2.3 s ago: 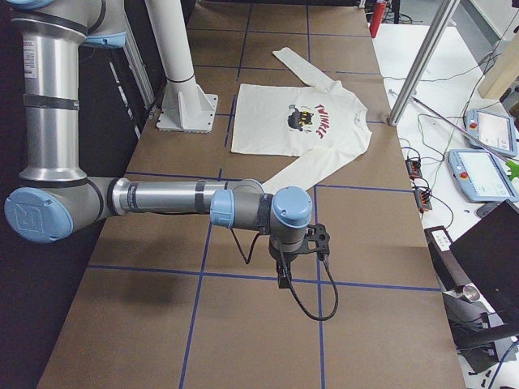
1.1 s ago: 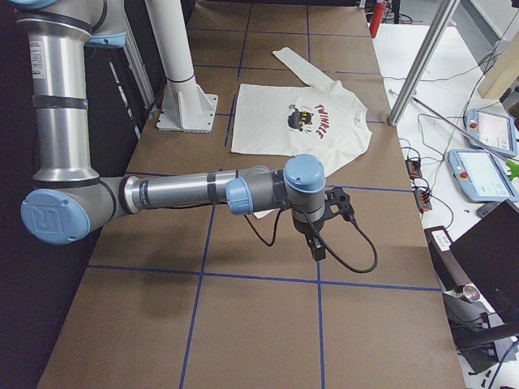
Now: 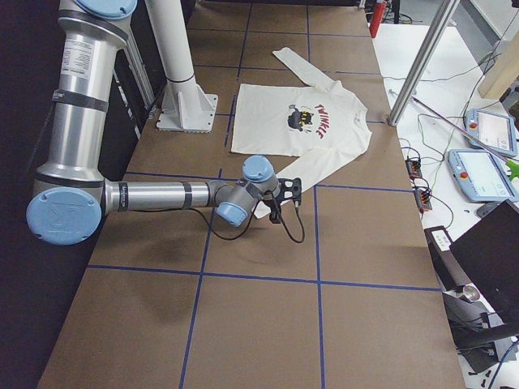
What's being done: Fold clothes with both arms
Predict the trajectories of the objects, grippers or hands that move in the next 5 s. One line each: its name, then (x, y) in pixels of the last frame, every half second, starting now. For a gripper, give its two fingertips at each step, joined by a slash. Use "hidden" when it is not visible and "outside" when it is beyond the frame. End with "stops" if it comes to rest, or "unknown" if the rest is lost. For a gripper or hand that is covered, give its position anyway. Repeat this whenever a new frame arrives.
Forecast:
robot's right gripper: (282, 201)/(281, 221) (269, 204)/(267, 219) (264, 206)/(263, 220) (261, 209)/(260, 221) (259, 211)/(259, 221) (260, 212)/(260, 213) (277, 190)/(277, 190) (313, 136)/(313, 136) (342, 76)/(342, 76) (334, 72)/(334, 72) (330, 70)/(330, 71)

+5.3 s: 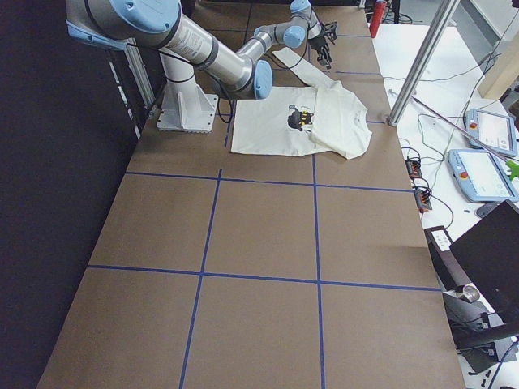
robot's left gripper: outside/(302, 1) outside outside/(314, 3) (302, 20)/(292, 25) (284, 37)/(274, 44) (279, 47)/(270, 53) (279, 50)/(272, 55) (276, 53)/(275, 54) (290, 51)/(289, 51) (321, 50)/(320, 50) (347, 60)/(347, 60)
robot's right gripper: (331, 64)/(330, 68) (338, 61)/(335, 73) (347, 85)/(347, 99) (348, 126)/(354, 143) (336, 150)/(343, 168) (332, 153)/(339, 171) stops

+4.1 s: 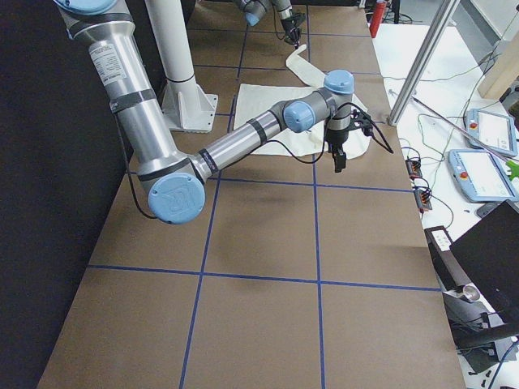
robot's left gripper: (298, 50)/(298, 50) (328, 50)/(327, 51) (348, 69)/(348, 70) (326, 103)/(326, 103) (318, 114)/(317, 115) (318, 111)/(314, 119) (333, 83)/(325, 93) (351, 44)/(340, 53) (354, 29)/(343, 38) (353, 30)/(342, 39) (352, 33)/(342, 41)
robot's right gripper: (331, 153)/(338, 171) (331, 155)/(337, 173) (331, 155)/(337, 173) (331, 156)/(337, 174) (331, 157)/(337, 175) (331, 155)/(338, 174) (326, 139)/(332, 156) (324, 119)/(328, 134) (318, 114)/(322, 125) (313, 121)/(320, 128) (312, 135)/(322, 139)

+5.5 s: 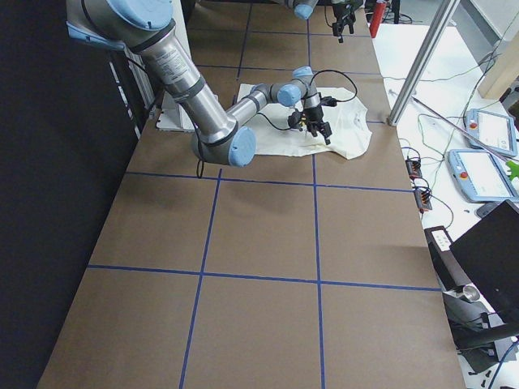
robot's left gripper: (352, 35)/(341, 44) (350, 38)/(340, 47) (334, 45)/(327, 52) (299, 54)/(295, 59) (268, 73)/(267, 77) (252, 81)/(252, 84) (246, 83)/(246, 87) stops
robot's right gripper: (318, 142)/(328, 145) (323, 153)/(336, 157) (316, 134)/(325, 145) (288, 128)/(288, 143) (259, 134)/(255, 151) (252, 136)/(245, 152) stops

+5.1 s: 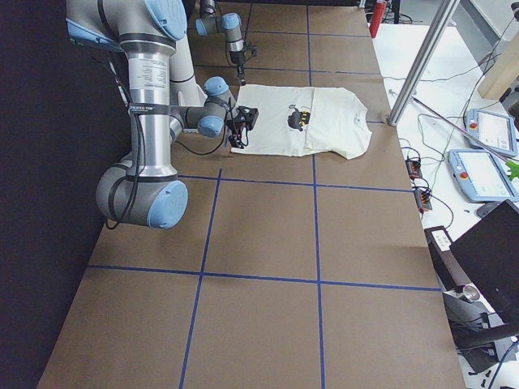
cream long-sleeved printed shirt: (300, 121) (300, 121) (300, 121) (300, 121) (299, 119) (298, 116) (282, 109) (285, 113) (291, 116) (293, 117) (296, 117)
robot's left gripper: (244, 86)/(244, 86) (247, 86)/(247, 86) (247, 85)/(247, 85) (248, 85)/(248, 85) (248, 85)/(248, 85) (243, 72)/(243, 72) (232, 40)/(232, 40) (250, 44)/(250, 44) (289, 49)/(289, 49) (309, 66)/(309, 66) (317, 76)/(317, 77)
robot's right gripper: (249, 131)/(243, 148) (241, 136)/(236, 148) (236, 145)/(232, 153) (235, 148)/(231, 155) (233, 150)/(233, 151) (234, 135)/(234, 136) (222, 106)/(221, 106) (246, 98)/(246, 99) (285, 109)/(285, 109) (306, 124)/(305, 125) (314, 142)/(314, 142)

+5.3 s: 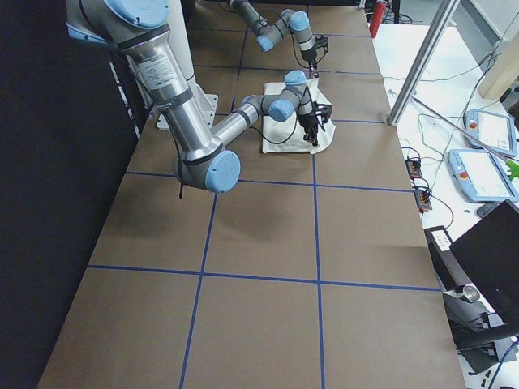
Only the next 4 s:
cream long-sleeved printed shirt: (297, 118) (297, 118) (297, 118) (297, 118) (297, 118) (297, 118) (297, 117) (303, 112) (316, 103)
robot's left gripper: (317, 78)/(317, 78) (312, 71)/(310, 77) (286, 70)/(282, 77) (270, 81)/(269, 85) (268, 83)/(267, 87) (267, 85)/(266, 88) (267, 86)/(267, 86) (290, 75)/(290, 75) (335, 73)/(335, 73)
robot's right gripper: (316, 145)/(316, 146) (321, 140)/(319, 148) (323, 135)/(320, 149) stops

